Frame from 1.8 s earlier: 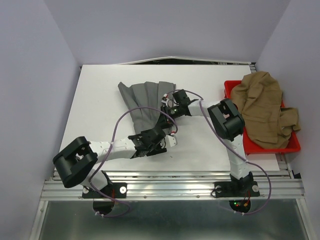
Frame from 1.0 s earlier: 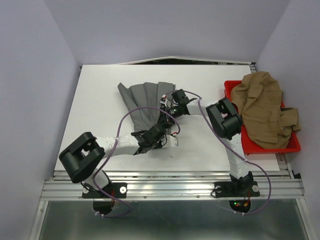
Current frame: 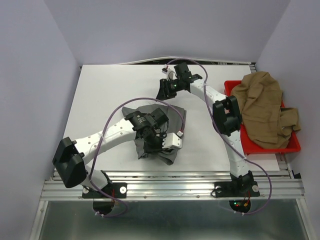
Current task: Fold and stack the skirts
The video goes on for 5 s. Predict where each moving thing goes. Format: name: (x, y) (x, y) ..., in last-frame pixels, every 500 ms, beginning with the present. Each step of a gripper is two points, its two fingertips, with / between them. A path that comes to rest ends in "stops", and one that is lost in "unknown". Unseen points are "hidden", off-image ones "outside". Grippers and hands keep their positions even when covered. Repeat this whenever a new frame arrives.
grey pleated skirt: (157, 130) (156, 131) (154, 131) (153, 132) (152, 131) (151, 129) (150, 128) (148, 125) (144, 117) (143, 117) (135, 110)
robot's left gripper: (156, 154)/(156, 154) (157, 135)/(157, 136) (155, 121)/(155, 121) (157, 115)/(157, 116) (155, 114)/(155, 116) (156, 96)/(157, 107) (144, 107)/(147, 110) (149, 123)/(150, 122) (133, 104)/(139, 104) (134, 95)/(150, 99) (135, 119)/(149, 121)
robot's right gripper: (155, 101)/(160, 101) (158, 115)/(159, 115) (156, 123)/(157, 123) (156, 124)/(157, 124) (156, 115)/(161, 115) (176, 95)/(183, 97) (160, 104)/(164, 106) (160, 126)/(163, 128) (153, 110)/(159, 113) (174, 80)/(183, 80) (185, 91)/(195, 93)

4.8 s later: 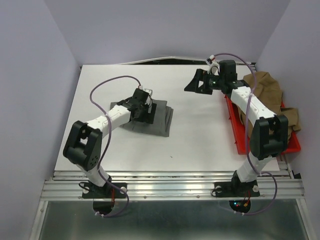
grey pleated skirt: (143, 118) (122, 97) (114, 84) (116, 80) (117, 76) stops
brown pleated skirt: (264, 110) (264, 110) (264, 110) (264, 110) (264, 110) (264, 110) (264, 110) (264, 110) (265, 106) (266, 87) (243, 78)
robot's left gripper: (136, 117)/(151, 121) (117, 104)/(130, 103) (108, 89)/(121, 91) (111, 85)/(124, 86) (113, 78)/(126, 79) (78, 22)/(100, 25) (109, 90)/(125, 95) (110, 90)/(125, 96) (110, 90)/(125, 95) (108, 88)/(124, 93) (106, 85)/(122, 88)
robot's right gripper: (184, 89)/(194, 91) (185, 92)/(195, 93) (186, 94)/(196, 96) (186, 94)/(196, 96) (186, 92)/(197, 94) (211, 73)/(225, 72) (260, 97)/(279, 95) (264, 121)/(281, 119) (270, 121)/(270, 121) (294, 43)/(294, 43) (249, 9)/(249, 9)

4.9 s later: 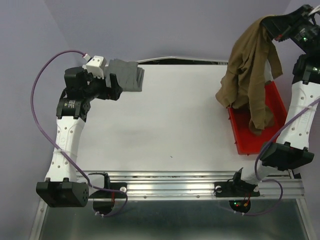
brown pleated skirt: (250, 74) (212, 94) (194, 114) (192, 122) (193, 121) (170, 117) (161, 119) (154, 121) (153, 121) (152, 121) (155, 121)
robot's left gripper: (106, 85)/(122, 89) (106, 82)/(123, 86) (124, 99)/(137, 106) (143, 101)/(153, 109) (153, 103)/(155, 104) (134, 99)/(134, 99) (138, 111)/(138, 111) (122, 115)/(122, 115) (124, 118)/(124, 118) (121, 119)/(121, 119) (119, 118)/(119, 118)
robot's right gripper: (262, 16)/(262, 16) outside (214, 99)/(214, 99) (216, 105)/(216, 105) (213, 97)/(213, 97) (201, 87)/(210, 87) (184, 97)/(190, 94) (150, 143)/(154, 137) (143, 145)/(144, 133) (145, 139)/(145, 139) (149, 110)/(149, 110)

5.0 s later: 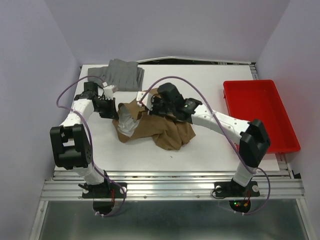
brown pleated skirt: (155, 121) (159, 116) (156, 116) (154, 116) (154, 116) (154, 116) (157, 116) (159, 116) (160, 116) (161, 116) (162, 103)
robot's left gripper: (119, 118)/(119, 118) (119, 117)/(119, 117) (104, 104)/(116, 112) (101, 117)/(111, 122) (98, 118)/(108, 125) (96, 129)/(100, 143) (111, 125)/(112, 139) (117, 129)/(117, 139) (119, 132)/(119, 138) (124, 138)/(124, 138) (111, 95)/(111, 95)
robot's right gripper: (149, 110)/(149, 110) (185, 107)/(185, 107) (182, 123)/(185, 113) (171, 139)/(166, 127) (169, 138)/(164, 130) (161, 126)/(161, 126) (162, 108)/(162, 108) (163, 106)/(163, 106) (163, 104)/(163, 104) (163, 104)/(163, 104) (181, 79)/(181, 79)

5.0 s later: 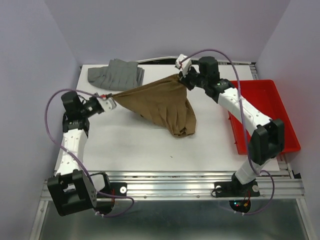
brown pleated skirt: (162, 103) (146, 83) (155, 113) (153, 148) (151, 143) (151, 143) (151, 143) (151, 143) (149, 140) (149, 139) (148, 123)
robot's left gripper: (111, 95)/(111, 95) (98, 58)/(98, 58) (104, 83)/(104, 83) (115, 119)/(115, 119) (115, 111)/(116, 112) (104, 101)/(115, 101) (113, 112)/(121, 111) (119, 111)/(119, 111) (116, 114)/(116, 114) (116, 114)/(116, 114) (114, 109)/(114, 109)
robot's right gripper: (181, 79)/(181, 79) (192, 47)/(192, 47) (197, 75)/(197, 75) (185, 119)/(185, 119) (178, 106)/(184, 105) (179, 103)/(187, 105) (175, 103)/(180, 107) (170, 107)/(174, 111) (169, 106)/(173, 111) (164, 106)/(166, 108) (170, 102)/(170, 102)

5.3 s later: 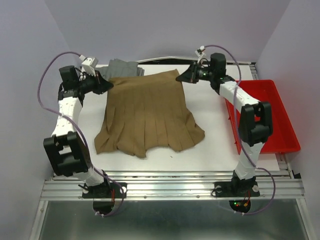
brown pleated skirt: (147, 114) (155, 80) (162, 99) (166, 110) (167, 109) (169, 119) (165, 140) (161, 135) (162, 127) stops
robot's left gripper: (112, 84)/(112, 84) (113, 63)/(113, 63) (112, 78)/(112, 78) (115, 78)/(115, 78) (116, 73)/(116, 73) (115, 106)/(115, 106) (122, 108)/(122, 108) (130, 95)/(130, 95) (109, 85)/(121, 86) (114, 115)/(119, 116) (133, 119)/(134, 119)
robot's right gripper: (177, 78)/(177, 78) (193, 48)/(193, 48) (205, 59)/(206, 59) (202, 62)/(202, 62) (199, 61)/(200, 61) (212, 79)/(213, 78) (199, 103)/(199, 102) (189, 93)/(189, 93) (196, 91)/(205, 91) (200, 121)/(203, 121) (184, 146)/(187, 145)

